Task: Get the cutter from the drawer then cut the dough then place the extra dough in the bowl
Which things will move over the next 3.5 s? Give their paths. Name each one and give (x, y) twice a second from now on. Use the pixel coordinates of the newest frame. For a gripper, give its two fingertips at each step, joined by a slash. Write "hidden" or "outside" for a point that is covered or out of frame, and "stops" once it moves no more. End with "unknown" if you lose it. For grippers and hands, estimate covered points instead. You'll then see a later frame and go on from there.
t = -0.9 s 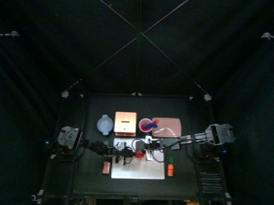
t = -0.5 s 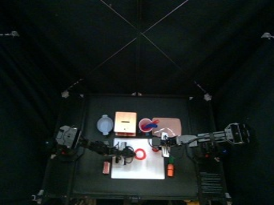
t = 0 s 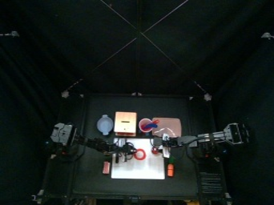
red dough ring: (140, 155) (140, 155) (140, 155) (137, 147) (121, 130) (105, 125) stops
left gripper: (136, 156)/(137, 151) (137, 158)/(140, 152) (136, 156)/(138, 152) (133, 147)/(133, 145) (119, 130)/(119, 129) (105, 124)/(105, 123) (101, 127)/(105, 122) (100, 129)/(106, 122)
right gripper: (153, 149)/(153, 147) (151, 150)/(150, 141) (151, 150)/(150, 140) (151, 150)/(149, 139) (147, 147)/(146, 140) (142, 143)/(142, 142) stops

